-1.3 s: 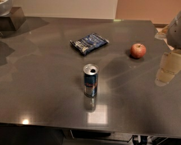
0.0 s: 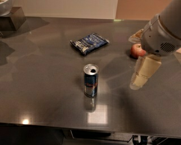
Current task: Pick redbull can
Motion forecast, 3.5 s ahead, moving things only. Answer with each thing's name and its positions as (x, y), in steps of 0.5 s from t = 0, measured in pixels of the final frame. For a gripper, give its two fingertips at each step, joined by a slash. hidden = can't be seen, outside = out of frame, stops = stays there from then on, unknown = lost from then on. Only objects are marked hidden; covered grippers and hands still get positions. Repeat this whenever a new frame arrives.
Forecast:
Red Bull can: (91, 81) (91, 81) (91, 81) (91, 81) (91, 81) (91, 81) (92, 76) (96, 69)
robot gripper: (134, 88)/(130, 40) (121, 90)/(118, 44) (108, 92)/(106, 47) (97, 92)/(96, 52) (93, 87)/(91, 60) (89, 83)/(87, 66) (91, 78)/(87, 63) (96, 69)/(91, 54)

